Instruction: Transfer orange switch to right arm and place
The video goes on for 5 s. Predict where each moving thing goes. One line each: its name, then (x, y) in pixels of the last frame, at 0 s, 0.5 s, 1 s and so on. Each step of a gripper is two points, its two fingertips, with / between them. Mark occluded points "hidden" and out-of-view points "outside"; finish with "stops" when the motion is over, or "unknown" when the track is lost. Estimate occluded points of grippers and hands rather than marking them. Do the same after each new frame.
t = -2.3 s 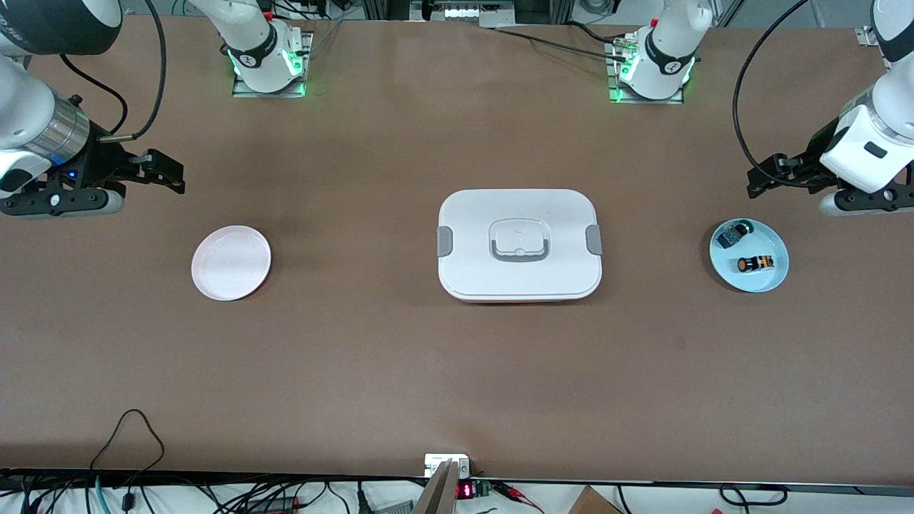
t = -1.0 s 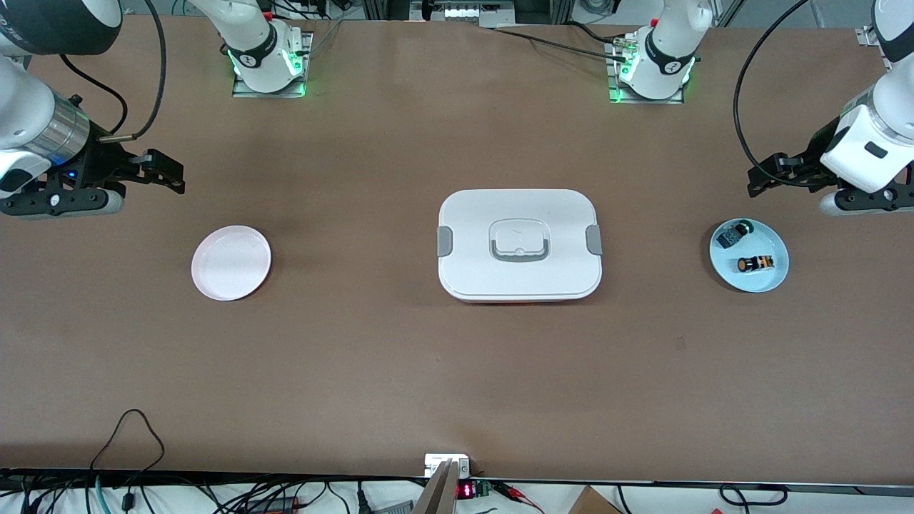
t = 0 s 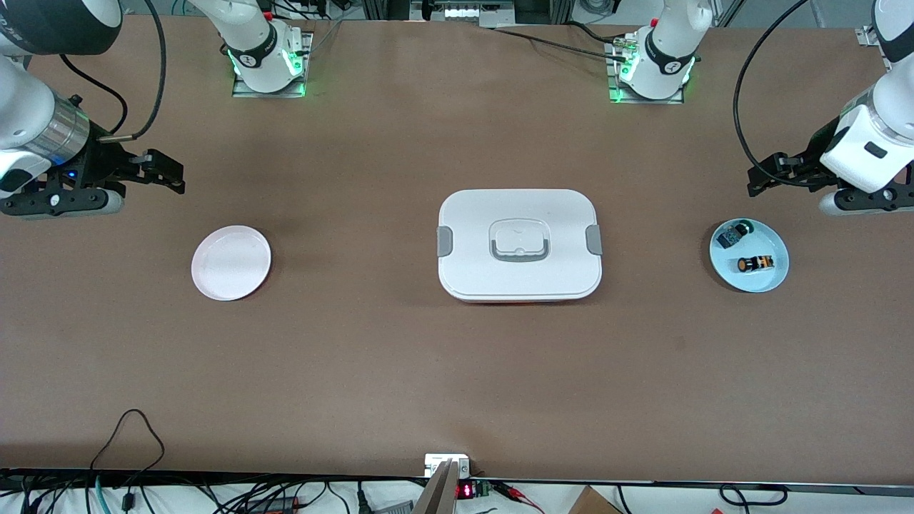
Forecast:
orange and black switch: (756, 263) (756, 263) (756, 263) (756, 263) (756, 263) (756, 263) (756, 263) (756, 263) (756, 263) (754, 255) (750, 238)
robot's left gripper: (751, 191)/(806, 188) (752, 193)/(803, 186) (764, 222)/(811, 214) (766, 252)/(807, 245) (748, 265)/(785, 260) (742, 268)/(779, 264) (740, 265)/(776, 261) (736, 266)/(772, 263) (738, 266)/(764, 263) (737, 268)/(763, 266) (742, 244)/(771, 244)

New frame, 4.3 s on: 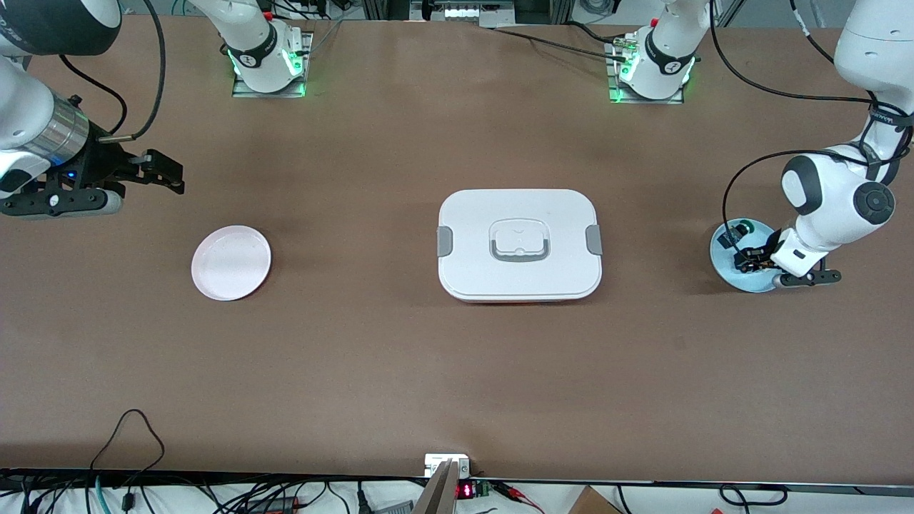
orange and black switch: (756, 263) (752, 245) (748, 228) (698, 221) (635, 217) (572, 214) (538, 212) (512, 212) (495, 212) (488, 213) (486, 213)
robot's left gripper: (738, 266)/(764, 264) (739, 258)/(768, 258) (737, 228)/(765, 229) (693, 205)/(717, 218) (644, 189)/(650, 220) (560, 190)/(558, 233) (506, 192)/(504, 236) (492, 190)/(490, 234) (488, 191)/(486, 235) (474, 194)/(474, 237) (474, 194)/(474, 238)
robot's right gripper: (125, 192)/(179, 189) (125, 193)/(179, 189) (139, 203)/(191, 198) (201, 207)/(242, 193) (303, 198)/(325, 184) (416, 198)/(428, 200) (485, 193)/(491, 207) (491, 195)/(497, 209) (497, 200)/(503, 207) (496, 221)/(502, 224) (502, 222)/(506, 223)

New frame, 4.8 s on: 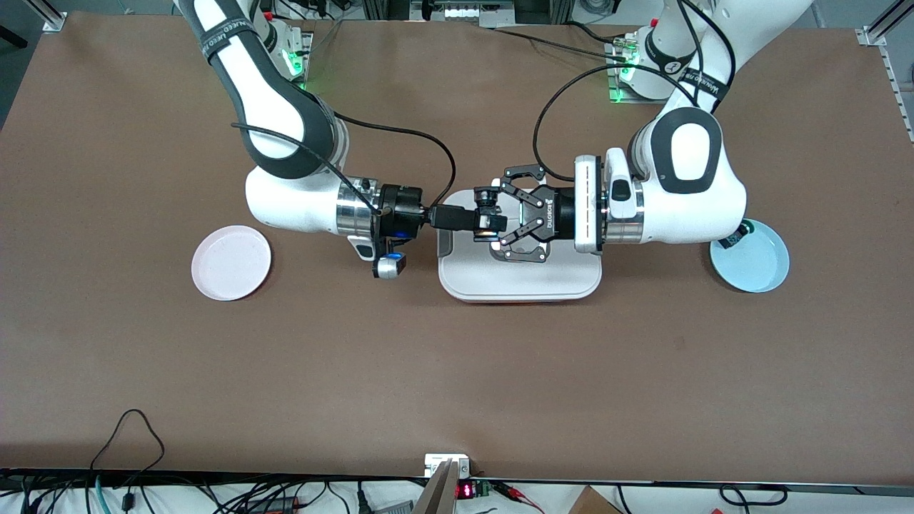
orange and black switch: (486, 213) (486, 213) (486, 213) (486, 213) (486, 213) (484, 214) (467, 216) (440, 217) (414, 218) (365, 219) (303, 224)
robot's left gripper: (474, 194)/(474, 238) (474, 194)/(474, 238) (474, 194)/(474, 237) (474, 194)/(474, 237) (474, 194)/(474, 237) (475, 184)/(476, 242) (478, 184)/(478, 243) (479, 179)/(479, 237) (495, 177)/(500, 227) (527, 190)/(544, 231) (618, 224)/(648, 258)
robot's right gripper: (500, 222)/(505, 223) (499, 225)/(503, 226) (493, 231)/(495, 233) (494, 231)/(496, 233) (494, 231)/(496, 233) (491, 234)/(493, 235) (488, 235)/(490, 236) (460, 239)/(460, 240) (430, 237)/(431, 237) (379, 233)/(383, 231) (313, 239)/(323, 236)

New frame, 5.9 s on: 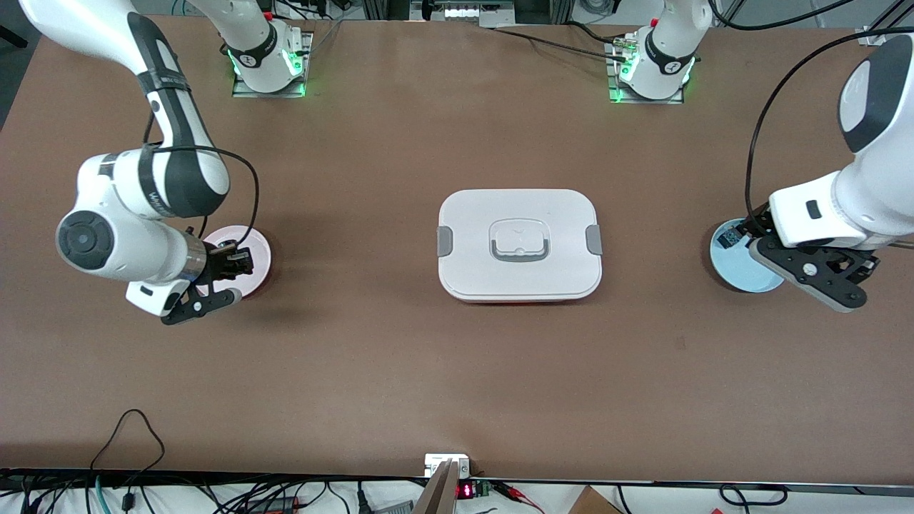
robot's left gripper: (751, 244)/(805, 278) (775, 253)/(839, 270) (775, 250)/(833, 251) (769, 246)/(827, 246) (769, 227)/(826, 223) (771, 208)/(828, 203) (770, 208)/(826, 204) (764, 207)/(821, 204) stops
robot's right gripper: (232, 274)/(247, 269) (227, 269)/(240, 265) (222, 265)/(235, 263) (222, 272)/(240, 268) (176, 263)/(220, 254) (125, 198)/(177, 186) (113, 192)/(168, 178) stops

